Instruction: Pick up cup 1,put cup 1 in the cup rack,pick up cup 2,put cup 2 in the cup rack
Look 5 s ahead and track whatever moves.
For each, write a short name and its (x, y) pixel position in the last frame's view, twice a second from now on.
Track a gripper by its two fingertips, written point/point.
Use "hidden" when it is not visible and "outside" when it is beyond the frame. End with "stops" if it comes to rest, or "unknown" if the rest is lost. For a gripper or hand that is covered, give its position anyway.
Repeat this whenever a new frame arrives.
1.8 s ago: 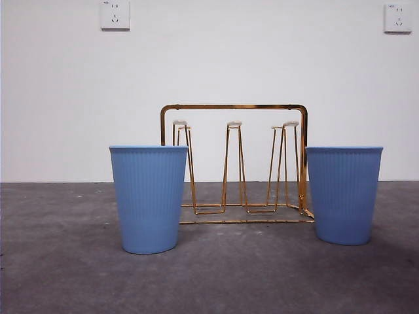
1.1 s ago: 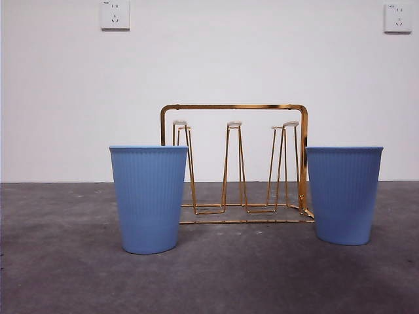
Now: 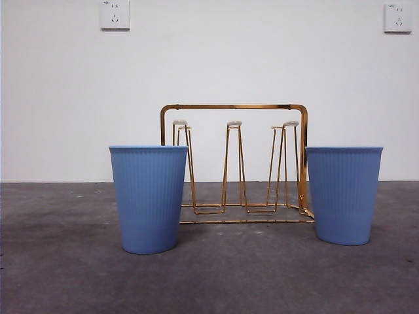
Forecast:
blue ribbed cup: (344, 193) (344, 193) (344, 193) (344, 193) (344, 192) (343, 180) (319, 65) hidden hidden hidden hidden
right black gripper: outside outside (357, 92)/(418, 114) (353, 139)/(398, 154) (358, 166)/(383, 173) (368, 156)/(378, 158) outside outside outside outside outside

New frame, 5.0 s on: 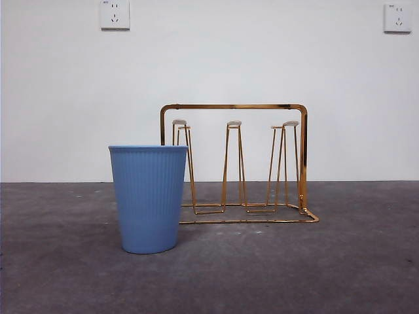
blue ribbed cup: hidden hidden hidden hidden hidden hidden hidden (289, 35) (295, 60) (288, 78) (287, 105)
left black gripper: outside outside outside outside outside outside outside (270, 33)/(313, 10) (277, 59)/(319, 44) (272, 73)/(312, 62) (271, 98)/(311, 91)

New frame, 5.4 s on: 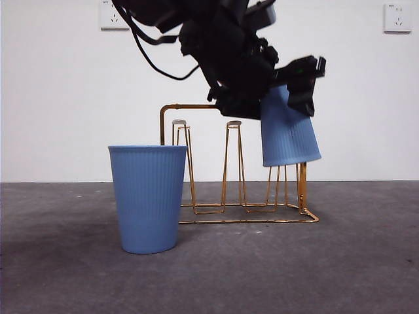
blue ribbed cup: (288, 128) (288, 136) (289, 140) (291, 143) (292, 144) (293, 144) (296, 148) (294, 161) (289, 157) stops
left black gripper: (272, 120)/(312, 115) (272, 128)/(313, 125) (275, 130)/(315, 129) (276, 133)/(317, 133) (277, 134)/(318, 135) (278, 135)/(319, 136) (277, 136)/(322, 136) (276, 135)/(332, 132) (271, 123)/(327, 107) (274, 86)/(332, 52) outside

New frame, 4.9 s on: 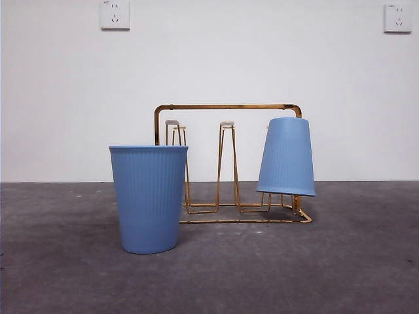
blue ribbed cup: (149, 197) (149, 197) (149, 197) (149, 196) (148, 166) hidden hidden hidden hidden hidden hidden
right black gripper: outside (190, 88)/(219, 106) (162, 135)/(193, 147) (167, 161)/(189, 168) (179, 137)/(188, 139) outside outside outside outside outside outside

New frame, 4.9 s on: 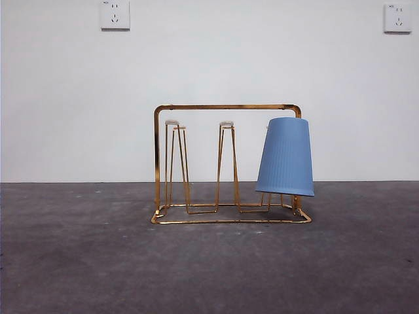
blue ribbed cup: hidden hidden hidden (167, 15) (159, 58) (167, 99) (171, 135) (171, 157) stops
left black gripper: outside outside outside outside (140, 49)/(183, 46) (148, 90)/(190, 90) (154, 125)/(195, 127) (152, 148)/(195, 152) (141, 146)/(190, 144) (126, 107)/(179, 97) outside

